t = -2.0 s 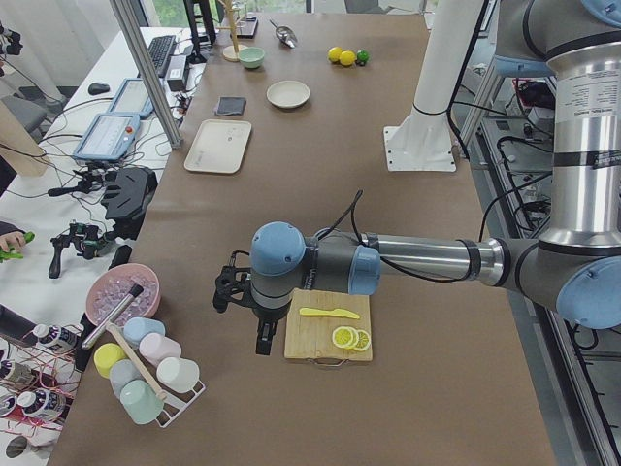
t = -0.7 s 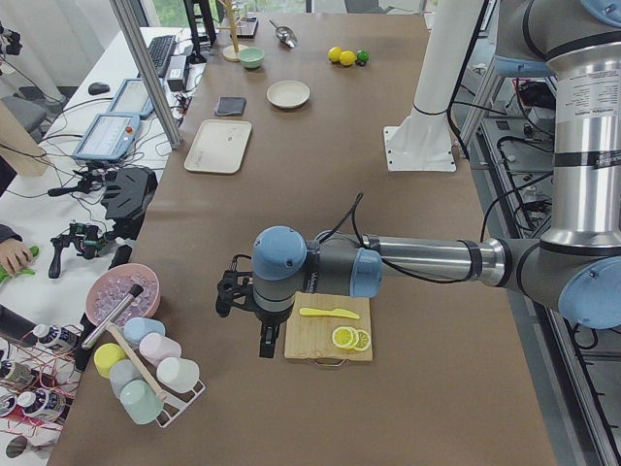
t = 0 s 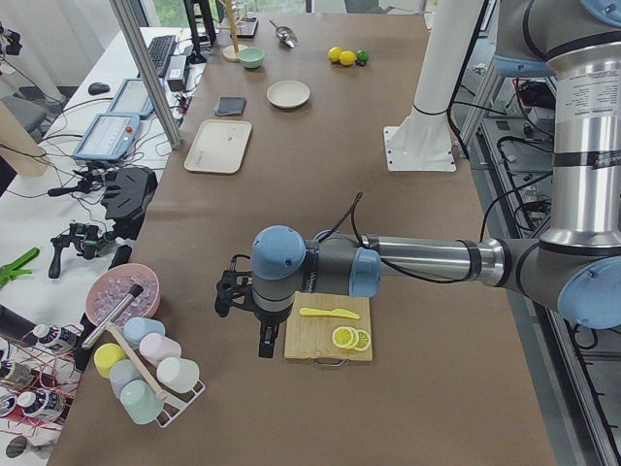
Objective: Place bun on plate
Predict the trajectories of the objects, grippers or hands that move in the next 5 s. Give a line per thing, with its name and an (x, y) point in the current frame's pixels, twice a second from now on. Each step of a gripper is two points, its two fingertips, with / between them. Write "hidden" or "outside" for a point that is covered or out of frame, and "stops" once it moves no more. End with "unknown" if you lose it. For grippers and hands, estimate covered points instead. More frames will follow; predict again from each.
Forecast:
robot's left gripper: (267, 349)/(273, 311) (264, 344)/(271, 306) (251, 336)/(263, 301) (247, 324)/(261, 289) (245, 305)/(257, 271) (248, 296)/(258, 264) (249, 297)/(259, 264) (249, 298)/(259, 265) (249, 298)/(259, 265) (250, 295)/(260, 263) (258, 271)/(265, 241)
robot's right gripper: (323, 1)/outside outside outside (300, 14)/(300, 7) (290, 44)/(291, 37) (294, 74)/(296, 67) (297, 89)/(299, 80) (297, 90)/(298, 85) (295, 84)/(296, 83) (293, 71)/(293, 71) (302, 85)/(302, 85)

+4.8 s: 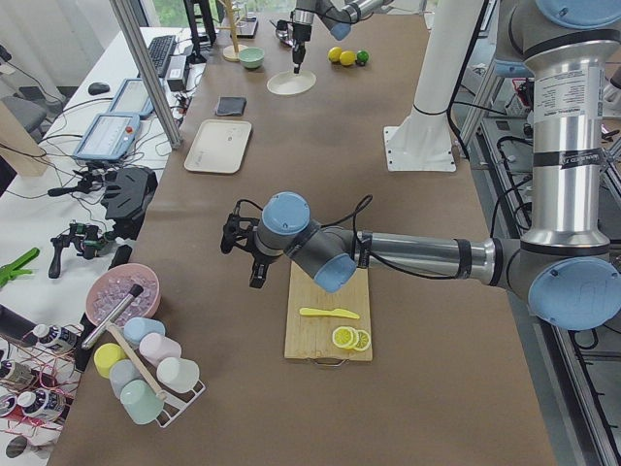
round cream plate: (291, 83) (303, 104) (314, 125) (312, 133) (305, 138) (302, 139) (300, 140) (300, 142) stops
robot's left gripper: (254, 280)/(261, 249) (263, 270)/(270, 243) (273, 270)/(279, 244) (284, 275)/(288, 249) (295, 275)/(300, 249) (308, 274)/(312, 250) (309, 276)/(314, 252) (310, 277)/(315, 253) (311, 277)/(315, 256) (313, 275)/(317, 257) (314, 271)/(317, 260)
robot's right gripper: (296, 75)/(296, 75) (311, 100)/(311, 100) (320, 116)/(320, 116) (315, 123)/(315, 123) (308, 126)/(308, 126) (305, 127)/(306, 127) (303, 129)/(305, 126) (299, 126)/(303, 121) (292, 107)/(298, 103) (282, 80)/(290, 77) (275, 60)/(284, 55)

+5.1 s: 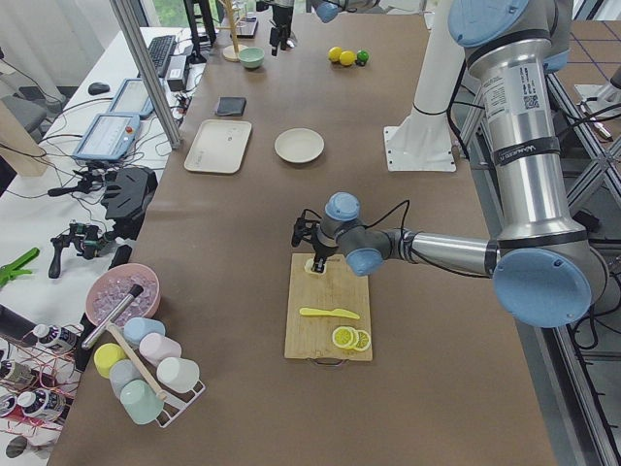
small pale bun: (315, 267) (306, 238) (297, 210) (288, 181) (293, 166) (300, 152) (305, 144) stops
robot's left gripper: (314, 271)/(317, 261) (312, 264)/(314, 256) (300, 239)/(302, 232) (287, 190)/(288, 183) (300, 149)/(299, 143) (308, 139)/(308, 135) (305, 144)/(304, 139) (304, 148)/(303, 141) (300, 145)/(300, 128) (256, 162)/(262, 144) (231, 197)/(237, 177)
robot's right gripper: (274, 57)/(283, 52) (277, 25)/(283, 18) outside outside (321, 4)/outside stops

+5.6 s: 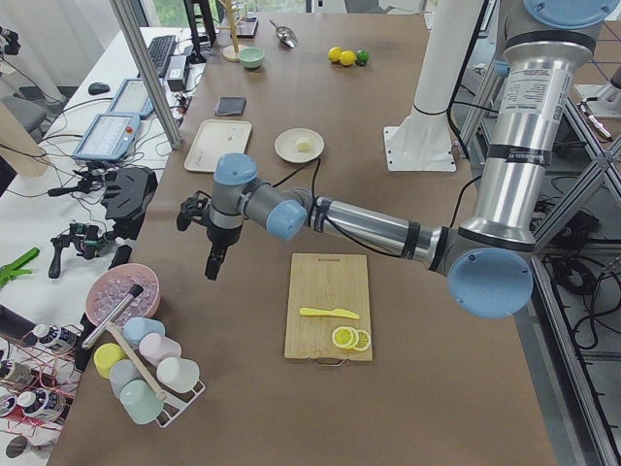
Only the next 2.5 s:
robot's left gripper: (212, 280)/(223, 254) (220, 345)/(233, 310) (232, 337)/(243, 300) (256, 331)/(265, 294) stops

